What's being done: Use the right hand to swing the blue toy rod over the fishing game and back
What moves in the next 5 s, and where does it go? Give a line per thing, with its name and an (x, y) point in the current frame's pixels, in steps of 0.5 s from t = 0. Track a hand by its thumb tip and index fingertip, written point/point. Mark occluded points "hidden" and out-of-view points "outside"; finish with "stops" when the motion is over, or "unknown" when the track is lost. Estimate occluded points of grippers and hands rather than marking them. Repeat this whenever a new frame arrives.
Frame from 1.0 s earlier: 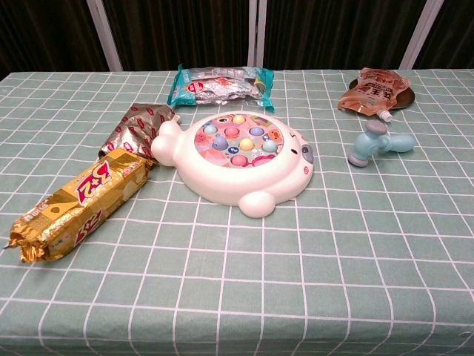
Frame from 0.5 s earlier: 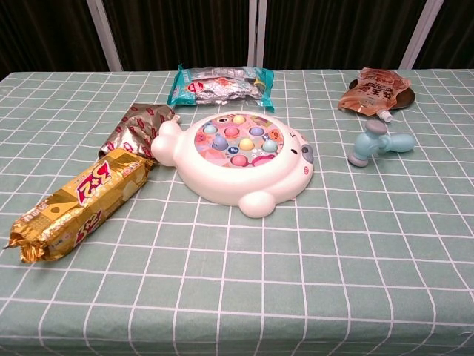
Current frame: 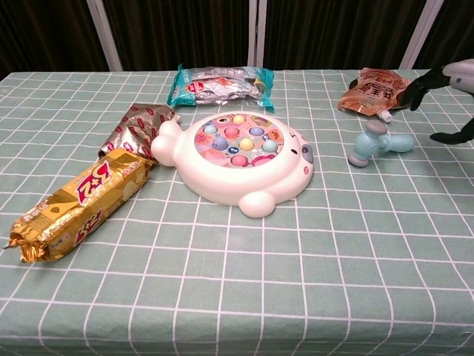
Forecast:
blue toy hammer: (378, 144) (378, 143) (378, 144) (378, 142) (378, 139) (376, 123) (349, 112) (296, 119) (270, 111) (259, 105) (240, 115)
right robot hand: (432, 137)/(401, 103) (385, 148)/(367, 125) (381, 150)/(366, 128) (381, 147)/(369, 127) (381, 145)/(374, 126) (381, 131)/(377, 114) (354, 119)/(348, 101) (301, 125)/(288, 107) (276, 116)/(260, 98) (264, 111)/(248, 93) (245, 119)/(228, 102)

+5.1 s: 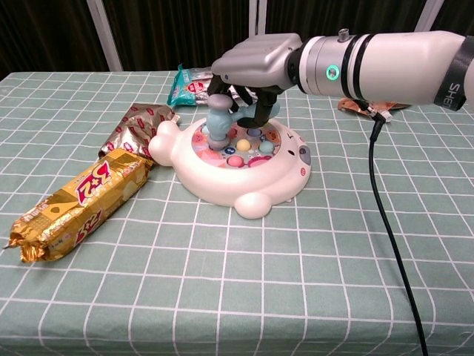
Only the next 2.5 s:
blue toy hammer: (235, 119) (273, 89) (361, 111) (364, 139) stops
right robot hand: (238, 122)/(222, 106) (277, 95)/(262, 77) (363, 118)/(356, 100) (367, 146)/(360, 128) (367, 147)/(353, 129) (370, 143)/(349, 128)

